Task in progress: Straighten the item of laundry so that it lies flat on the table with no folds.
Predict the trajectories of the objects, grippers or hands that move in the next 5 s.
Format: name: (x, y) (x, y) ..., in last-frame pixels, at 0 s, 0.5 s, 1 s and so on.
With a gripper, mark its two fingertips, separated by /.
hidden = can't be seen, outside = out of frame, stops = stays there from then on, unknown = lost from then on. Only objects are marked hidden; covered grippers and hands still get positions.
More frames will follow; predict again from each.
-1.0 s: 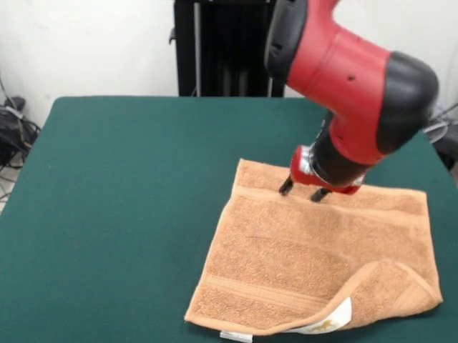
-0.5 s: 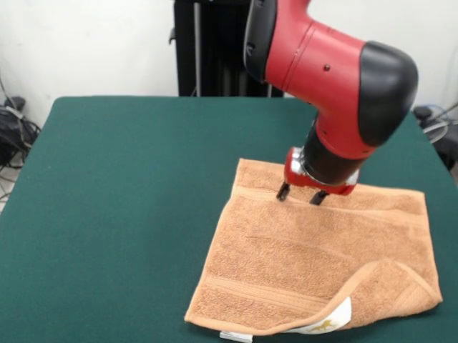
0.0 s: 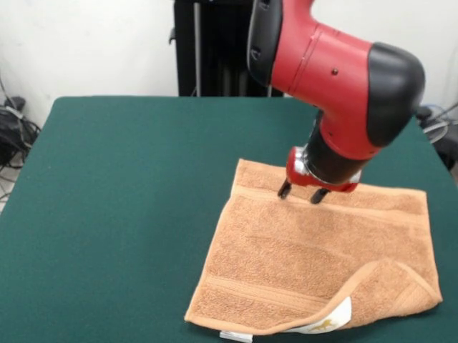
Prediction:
gripper: (310, 204)/(286, 200) (328, 180)/(304, 179) (349, 180)/(324, 180) (370, 212)/(344, 213) (386, 274)/(358, 275) (396, 321)/(367, 321) (397, 329)/(366, 330) (400, 329)/(368, 329) (414, 289)/(386, 292) (436, 302)/(406, 306) (428, 309)/(400, 313)

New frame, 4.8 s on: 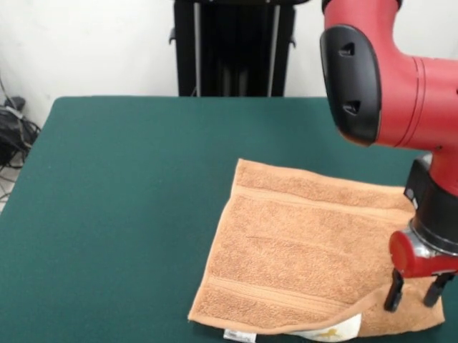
orange towel: (321, 254) (321, 254) (322, 255) (320, 249) (320, 247) (320, 247) (321, 253) (326, 263) (330, 266) stops
gripper: (434, 308)/(405, 313) (430, 311)/(402, 316) outside (424, 295)/(397, 301) (426, 287)/(399, 293) (422, 268)/(396, 275) (396, 256)/(373, 262) (396, 299)/(374, 305) outside outside (436, 333)/(409, 340)

